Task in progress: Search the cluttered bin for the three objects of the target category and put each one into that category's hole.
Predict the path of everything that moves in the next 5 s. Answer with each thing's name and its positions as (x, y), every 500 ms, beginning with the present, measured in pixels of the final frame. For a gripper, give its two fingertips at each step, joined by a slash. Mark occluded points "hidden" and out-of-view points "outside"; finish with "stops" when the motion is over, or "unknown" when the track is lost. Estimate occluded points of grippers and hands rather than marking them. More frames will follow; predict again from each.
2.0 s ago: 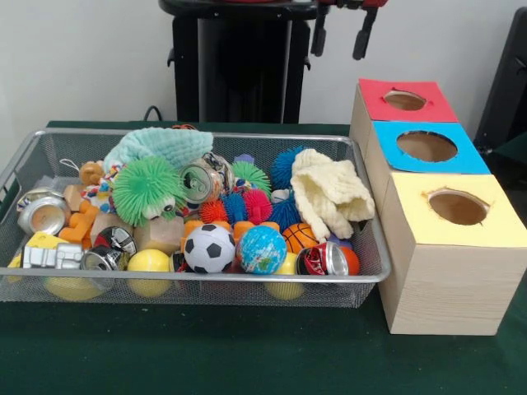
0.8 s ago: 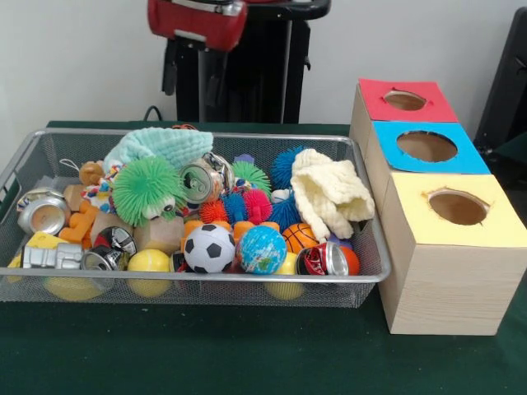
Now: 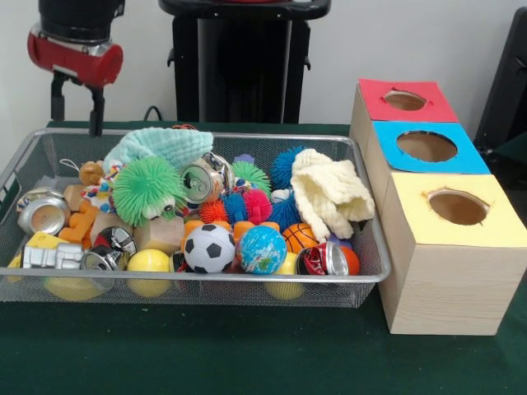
mint green towel: (158, 151) (158, 151) (161, 151) (163, 151) (164, 151) (163, 151) (163, 151) (164, 151) (168, 151) (174, 151) (174, 150)
large green spiky toy: (148, 191) (148, 191) (146, 193) (143, 200) (142, 207) stops
crushed gold can: (205, 179) (205, 179) (204, 182) (201, 187) stops
gripper: (86, 129)/(57, 119) (90, 162)/(62, 153) (115, 179)/(88, 172) (124, 181)/(96, 176) (120, 178)/(93, 171) (102, 163)/(74, 155) (93, 159)/(65, 150) (89, 170)/(63, 162) (103, 178)/(78, 170) (120, 182)/(97, 173) (120, 179)/(97, 167)

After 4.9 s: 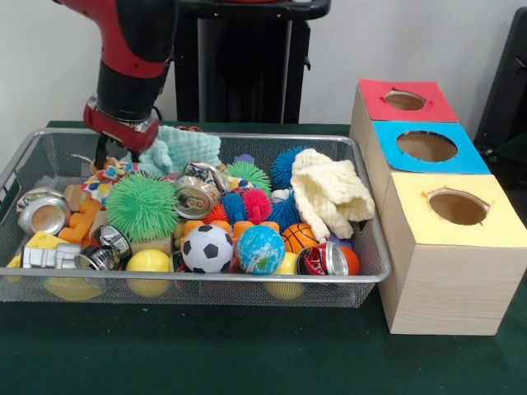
small tan plush animal: (105, 170) (103, 170) (101, 171) (100, 172) (101, 173) (101, 173) (101, 174) (100, 176) (98, 176) (92, 173) (79, 172)
gripper: (119, 181)/(96, 171) (115, 165)/(92, 153) (101, 155)/(77, 141) (83, 155)/(63, 141) (85, 163)/(70, 149) (100, 164)/(88, 150) (120, 178)/(107, 165) (123, 194)/(109, 181) (120, 184)/(104, 169) (113, 170)/(96, 153) (89, 165)/(76, 149)

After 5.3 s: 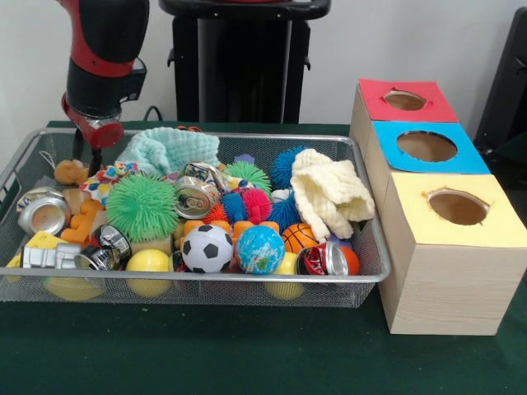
small tan plush animal: (72, 173) (66, 179) (58, 184) (81, 188) (97, 153) (102, 130) (139, 107) (206, 97) (290, 89) (305, 82) (319, 77)
gripper: (85, 172)/(72, 156) (77, 189)/(65, 175) (64, 192)/(57, 185) (88, 191)/(86, 190) (103, 157)/(101, 156) (103, 134)/(101, 132) (141, 109)/(138, 108) (204, 100)/(202, 99) (293, 91)/(291, 90) (307, 81)/(304, 80) (318, 79)/(316, 78)

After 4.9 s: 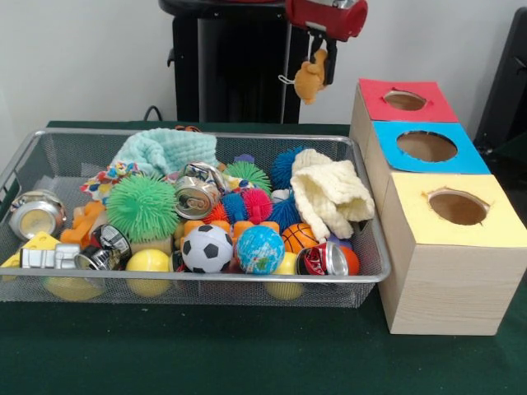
small tan plush animal: (310, 78) (353, 74) (374, 73) (374, 75) (378, 74) (385, 73) (396, 74) (403, 80) (407, 87) (397, 97) (397, 102)
gripper: (314, 79)/(312, 78) (355, 74)/(352, 73) (372, 75)/(370, 74) (373, 79)/(370, 78) (375, 78)/(372, 77) (384, 74)/(381, 73) (395, 74)/(392, 73) (403, 83)/(400, 82) (407, 89)/(405, 88) (394, 101)/(391, 100) (398, 106)/(395, 105)

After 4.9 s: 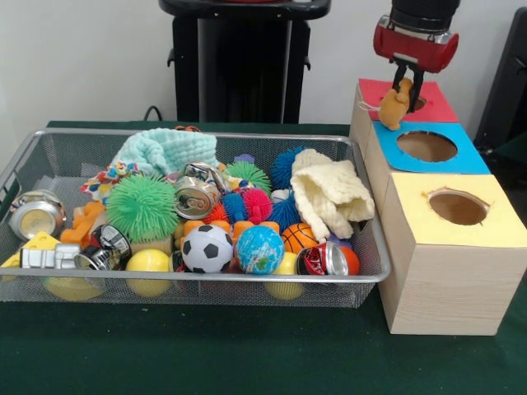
small tan plush animal: (395, 105) (403, 89) (399, 79) (400, 97) (407, 98) (416, 93) (415, 90) (412, 87) (413, 82) (405, 92) hidden
gripper: (396, 107)/(393, 106) (403, 89)/(400, 88) (401, 77)/(398, 75) (403, 98)/(400, 97) (409, 102)/(407, 100) (420, 89)/(417, 88) (418, 86)/(415, 85) (414, 83)/(411, 82) (415, 78)/(412, 77) (427, 81)/(403, 71) (428, 80)/(403, 71)

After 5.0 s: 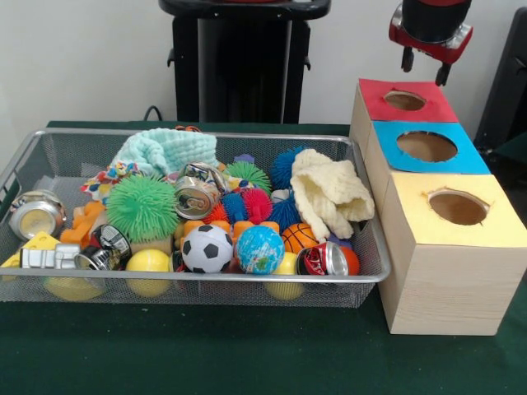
gripper: (428, 80)/(403, 71) (417, 86)/(392, 76) (360, 102)/(333, 92) (286, 109)/(261, 97) (222, 121)/(199, 107) (192, 126)/(171, 112) (191, 125)/(170, 112) (189, 126)/(169, 113) (193, 133)/(172, 121) (204, 150)/(181, 140) (216, 153)/(201, 147)

